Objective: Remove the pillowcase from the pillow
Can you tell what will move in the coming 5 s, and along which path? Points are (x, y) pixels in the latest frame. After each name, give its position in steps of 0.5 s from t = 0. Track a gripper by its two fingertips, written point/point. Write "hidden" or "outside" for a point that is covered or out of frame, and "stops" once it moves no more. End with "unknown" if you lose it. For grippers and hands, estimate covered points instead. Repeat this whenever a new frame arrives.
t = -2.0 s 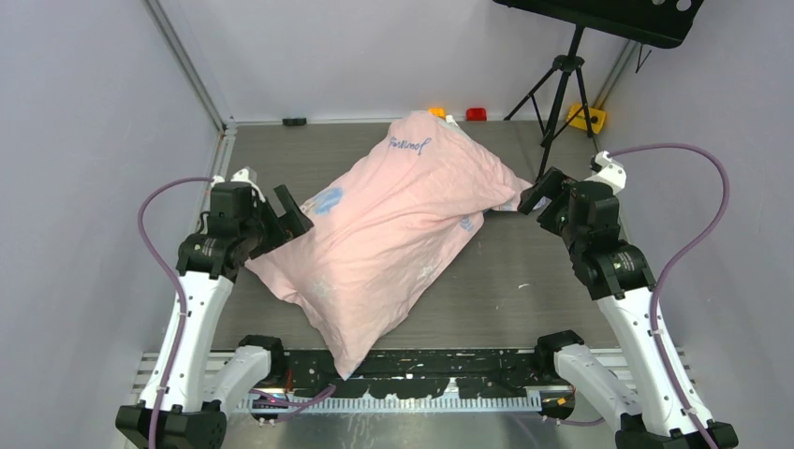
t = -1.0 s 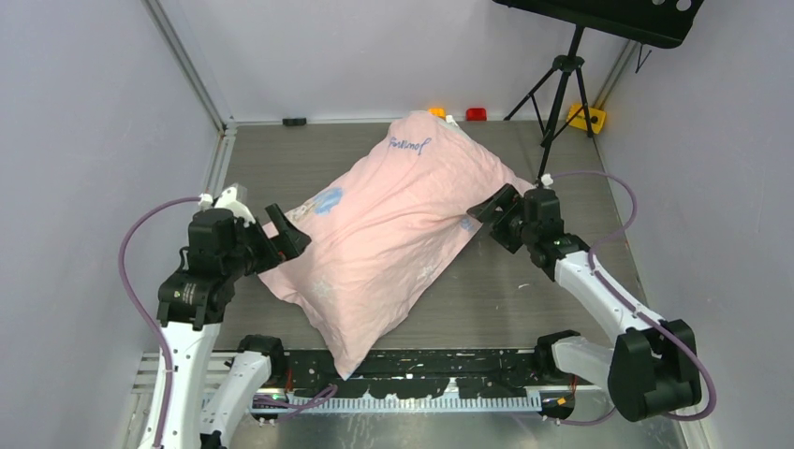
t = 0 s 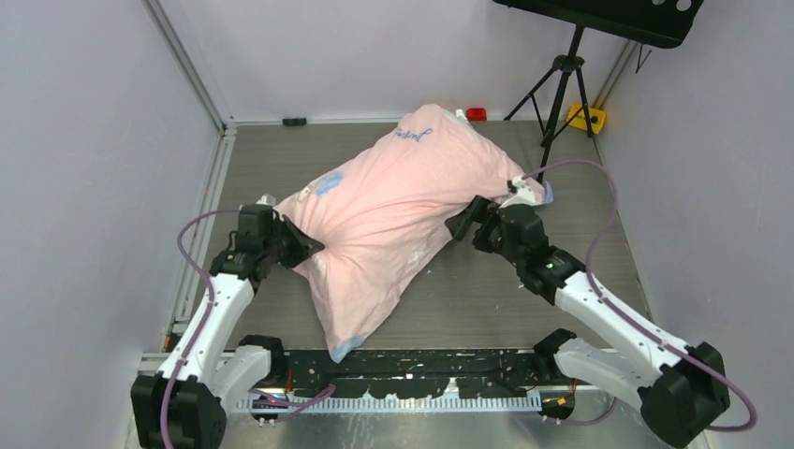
pink pillowcase: (396, 217) (379, 201) (376, 201) (360, 208) (342, 215) (339, 216) (339, 216) (336, 217) (329, 219) stops
white pillow: (397, 211) (384, 194) (380, 193) (358, 202) (346, 209) stops
robot's left gripper: (319, 248)/(320, 247) (274, 211)/(286, 204) (265, 197)/(297, 178) (288, 229)/(317, 211) (320, 227)/(355, 224) (361, 211)/(399, 223) (393, 202)/(427, 216) (377, 199)/(401, 205) (358, 198)/(375, 200) (332, 191)/(354, 195) (407, 210)/(432, 228)
robot's right gripper: (448, 222)/(476, 231) (487, 180)/(515, 196) (462, 189)/(482, 200) (392, 243)/(405, 241) (441, 220)/(469, 222) (464, 216)/(496, 229) (446, 208)/(473, 226) (438, 228)/(449, 238) (452, 257)/(453, 258) (445, 259)/(445, 260) (440, 254)/(440, 255)

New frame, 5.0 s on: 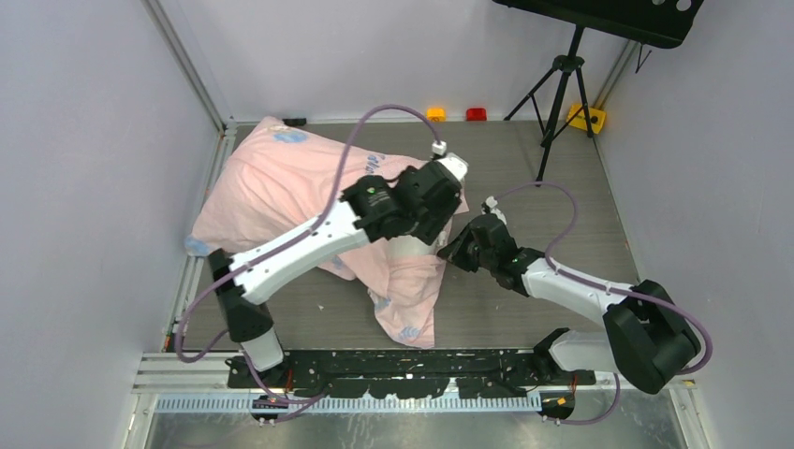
pink pillowcase: (328, 217) (328, 217) (325, 214) (318, 209) (318, 215) (320, 217) (320, 217) (321, 215) (325, 216) (328, 228) (328, 234)
white pillow: (345, 210) (345, 210) (345, 209) (341, 204) (344, 208) (346, 208) (346, 208) (350, 206) (355, 206) (357, 218) (356, 224)
robot's left gripper: (405, 208)/(430, 226) (399, 219)/(428, 242) (401, 216)/(402, 216) (393, 200)/(394, 200) (390, 211)/(391, 211) (391, 211)/(392, 211) (392, 209)/(394, 209) (397, 190)/(398, 190) (396, 178)/(398, 177) (373, 207)/(374, 207) (377, 215)/(378, 215)
robot's right gripper: (440, 254)/(440, 254) (443, 259)/(443, 259) (432, 264)/(433, 264) (415, 273)/(415, 273) (413, 274)/(427, 269) (387, 265)/(405, 249) (372, 265)/(383, 250) (374, 303)/(379, 294) (399, 286)/(413, 280) (424, 251)/(445, 256) (428, 210)/(450, 214)

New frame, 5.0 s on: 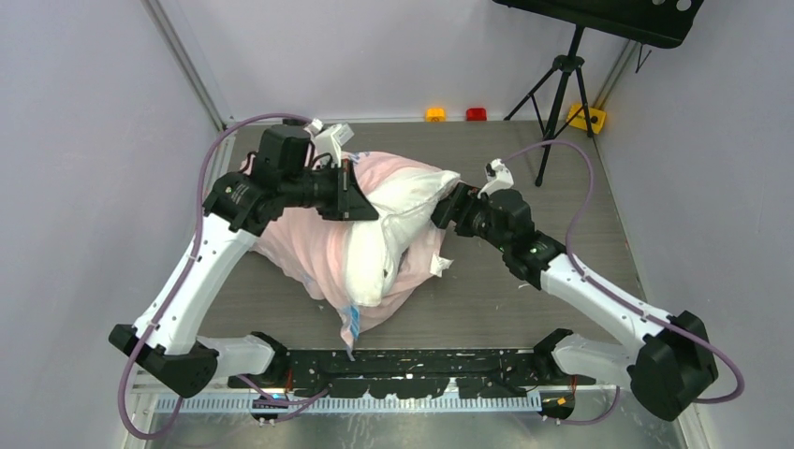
pink pillowcase: (328, 234) (318, 241) (326, 240) (331, 235) (340, 251) (340, 251) (340, 251) (333, 251) (328, 248) (319, 227) (315, 224)
white pillow: (356, 224) (355, 232) (363, 231) (360, 227) (372, 248) (372, 248) (373, 248) (382, 246) (389, 241) (385, 217) (386, 213)
robot's left gripper: (377, 215)/(378, 215) (380, 211)/(381, 211) (391, 216)/(392, 216) (409, 210)/(410, 210) (416, 207)/(439, 211) (395, 218)/(430, 238) (402, 228)/(433, 246) (370, 213)/(388, 220) (332, 217)/(355, 219) (392, 266)/(422, 279) (408, 297)/(440, 303)
robot's right gripper: (428, 209)/(450, 214) (431, 202)/(449, 212) (448, 195)/(474, 210) (497, 181)/(519, 207) (452, 205)/(472, 229) (461, 233)/(486, 249) (441, 254)/(455, 266) (455, 259)/(456, 259) (469, 247)/(469, 247) (450, 208)/(451, 209) (447, 203)/(448, 204)

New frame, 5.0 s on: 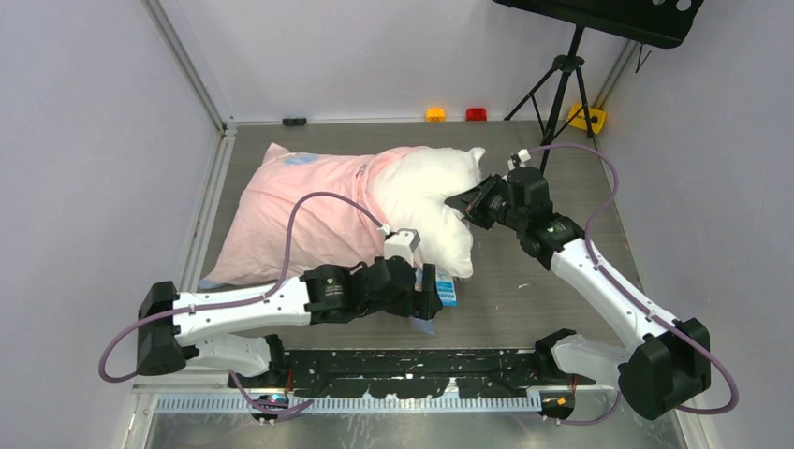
pink pillowcase: (314, 224) (330, 220) (338, 205) (330, 201) (303, 200) (294, 198) (291, 197) (284, 198) (283, 202) (285, 203) (306, 210)
white pillow: (385, 213) (397, 205) (410, 200) (401, 202) (363, 216) (349, 229) (343, 231) (329, 236) (319, 249) (318, 253) (324, 262)
robot's left gripper: (409, 296)/(440, 303) (413, 291)/(413, 291) (327, 255)/(328, 255) (326, 250)/(347, 245) (364, 229)/(403, 248) (386, 225)/(423, 252) (408, 237)/(435, 263) (371, 246)/(373, 248) (339, 256)/(341, 258) stops
robot's right gripper: (447, 203)/(448, 204) (456, 198)/(456, 199) (492, 182)/(492, 183) (481, 183)/(481, 184) (406, 222)/(423, 233) (477, 206)/(507, 217) (513, 209)/(543, 223) (471, 226)/(500, 229) (419, 242)/(436, 229) (401, 236)/(407, 227) (404, 202)/(404, 202)

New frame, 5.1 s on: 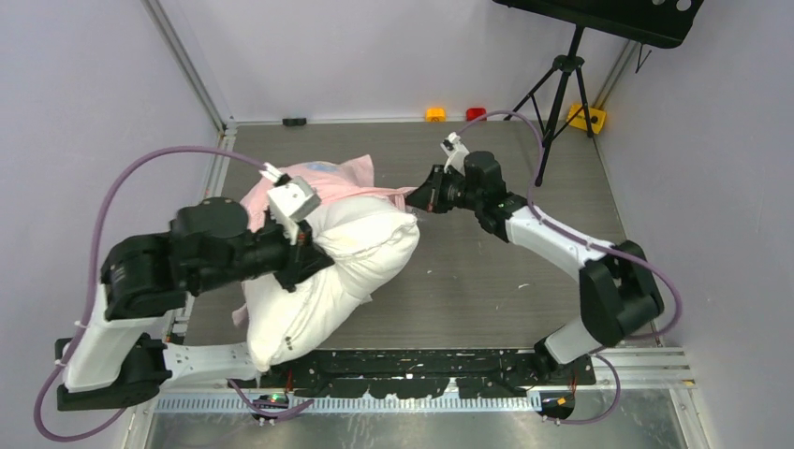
pink pillowcase: (309, 211) (343, 211) (344, 213) (325, 210) (317, 205) (326, 207) (321, 207) (323, 208) (345, 215) (367, 222) (380, 226)
white pillow: (325, 263) (343, 264) (372, 263) (400, 246) (404, 229) (407, 229) (407, 229) (409, 229) (431, 233) (452, 238) (464, 241)
robot's left gripper: (333, 255)/(334, 257) (338, 252)/(339, 254) (400, 262)/(401, 264) (443, 245)/(444, 247) (381, 183)/(418, 197) (340, 201)/(375, 212) (356, 211)/(388, 223) (350, 216)/(355, 217) (297, 221)/(299, 220) (288, 206)/(314, 195) (359, 229)/(398, 235)
robot's right gripper: (407, 201)/(407, 201) (431, 205)/(432, 205) (460, 177)/(484, 188) (498, 168)/(526, 185) (495, 200)/(522, 216) (462, 227)/(488, 243) (458, 255)/(486, 269) (475, 249)/(476, 249) (525, 239)/(526, 240) (512, 210)/(547, 220) (468, 242)/(503, 241)

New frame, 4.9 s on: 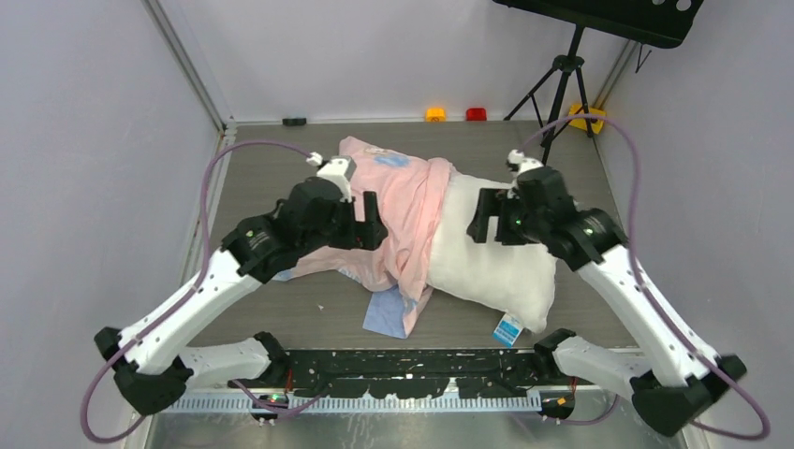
pink pillowcase: (380, 226) (380, 226) (380, 226) (384, 212) (379, 220) (398, 233) (398, 233) (400, 232) (406, 227) (391, 234) (378, 236)
white pillow: (464, 241) (464, 241) (464, 241) (474, 237) (480, 238) (498, 237) (498, 237) (501, 235) (507, 235) (496, 241) (489, 244)
robot's left gripper: (352, 228)/(387, 231) (385, 240)/(424, 255) (386, 243)/(414, 247) (338, 225)/(341, 224) (322, 233)/(350, 225) (296, 244)/(328, 232) (327, 260)/(351, 257) (342, 260)/(342, 260) (300, 232)/(300, 232) (279, 238)/(279, 238) (258, 227)/(259, 226)
robot's right gripper: (470, 231)/(505, 231) (471, 257)/(496, 257) (479, 252)/(479, 252) (512, 234)/(513, 234) (519, 235)/(519, 235) (533, 235)/(534, 235) (533, 233)/(534, 233) (533, 230)/(534, 230) (547, 229)/(548, 230) (555, 231)/(555, 231) (561, 228)/(562, 228)

